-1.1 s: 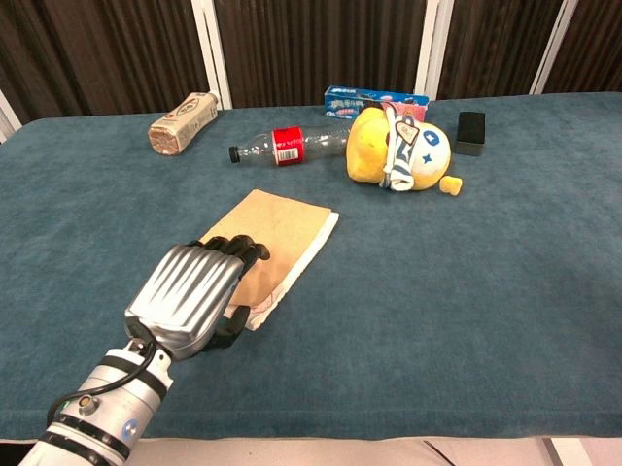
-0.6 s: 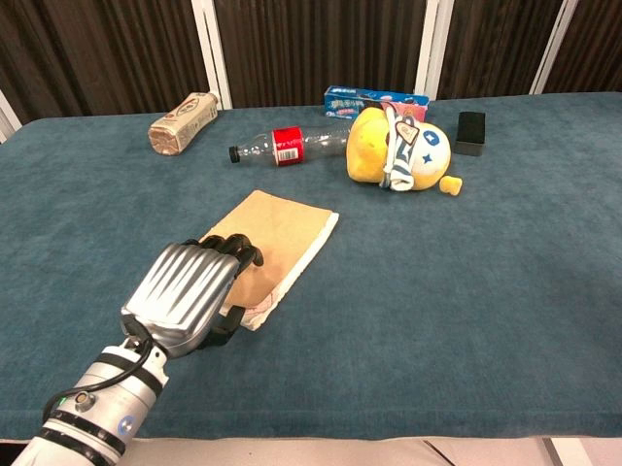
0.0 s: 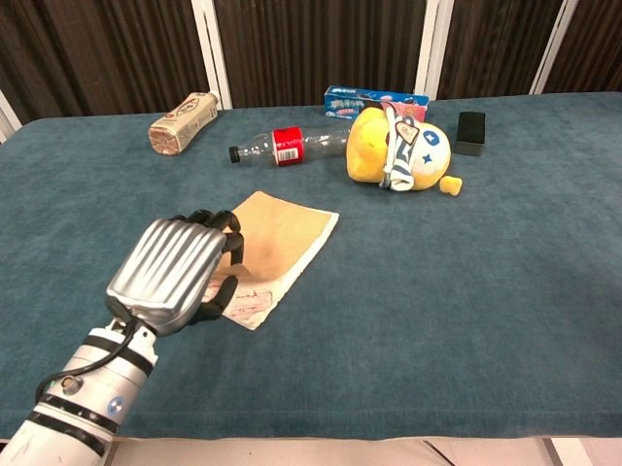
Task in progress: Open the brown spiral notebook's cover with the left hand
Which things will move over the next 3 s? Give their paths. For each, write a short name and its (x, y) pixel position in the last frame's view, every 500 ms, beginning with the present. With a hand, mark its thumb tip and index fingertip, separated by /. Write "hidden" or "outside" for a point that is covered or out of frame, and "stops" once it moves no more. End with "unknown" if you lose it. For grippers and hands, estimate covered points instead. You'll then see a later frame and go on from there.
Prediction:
brown spiral notebook: (250, 253) (246, 249) (213, 220) (190, 218) (192, 223) (195, 234) (198, 240)
five-fingered robot hand: (231, 279)/(236, 261) (188, 229)/(191, 206) (117, 205)/(111, 183) (86, 204)/(82, 180) (86, 225)/(94, 158) (60, 200)/(64, 115) outside

